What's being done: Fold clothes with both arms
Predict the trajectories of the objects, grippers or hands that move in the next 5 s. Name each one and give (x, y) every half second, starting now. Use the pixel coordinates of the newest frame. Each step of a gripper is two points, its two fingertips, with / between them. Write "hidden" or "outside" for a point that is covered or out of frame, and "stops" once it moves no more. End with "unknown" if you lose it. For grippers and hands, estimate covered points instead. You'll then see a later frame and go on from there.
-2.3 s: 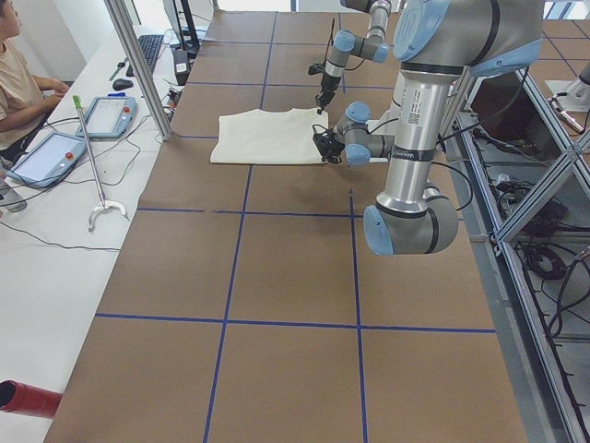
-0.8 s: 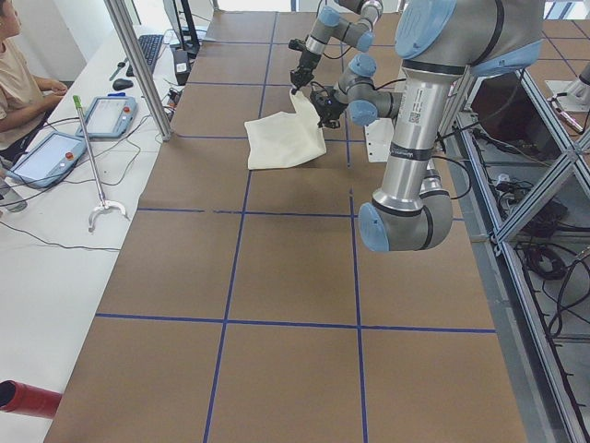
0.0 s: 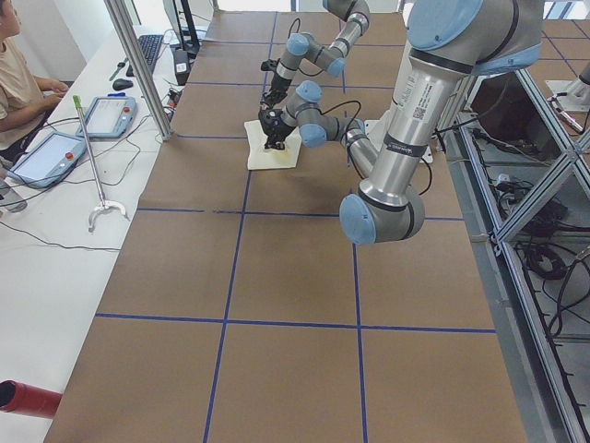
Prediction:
robot's left gripper: (266, 148)/(266, 147) (258, 151)/(258, 150) (262, 159)/(261, 153) (263, 164)/(263, 164) (283, 151)/(283, 151) (311, 145)/(311, 145) (317, 134)/(317, 134) (306, 136)/(306, 136) (302, 149)/(302, 149) (305, 153)/(305, 153) (302, 155)/(302, 155)
robot's right gripper: (269, 112)/(269, 112) (263, 118)/(263, 117) (262, 117)/(262, 117) (261, 117)/(262, 117) (261, 117)/(262, 117) (261, 117)/(262, 117) (257, 115)/(260, 114) (252, 109)/(264, 106) (254, 108)/(266, 104) (255, 108)/(268, 105) (270, 121)/(281, 116)

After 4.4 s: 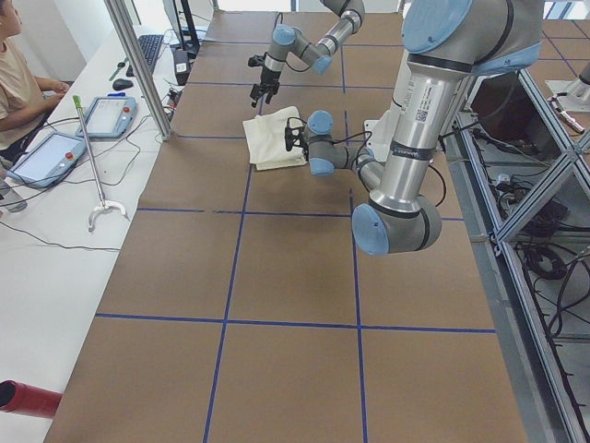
robot's left gripper: (304, 152)/(304, 152) (303, 157)/(303, 156) (298, 153)/(298, 153) (298, 153)/(298, 153) (292, 155)/(292, 155) (274, 159)/(274, 159) (246, 188)/(246, 188) (221, 239)/(230, 225) (269, 288)/(276, 256) (282, 296)/(286, 262) (276, 303)/(281, 269)
robot's right gripper: (255, 108)/(267, 105) (266, 117)/(278, 113) (277, 127)/(283, 124) (254, 127)/(254, 127) (236, 109)/(236, 109) (241, 81)/(241, 81) (254, 36)/(254, 36) (271, 12)/(271, 11) (279, 3)/outside (291, 5)/outside (292, 7)/outside

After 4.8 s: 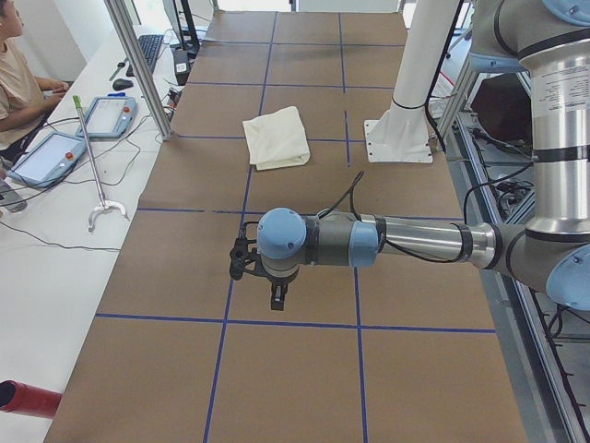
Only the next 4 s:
robot's left gripper: (279, 300)/(284, 266) (269, 320)/(276, 286) (263, 326)/(272, 293) stops
robot's right gripper: (292, 6)/outside (294, 13)/(292, 6) (296, 16)/(294, 9) stops

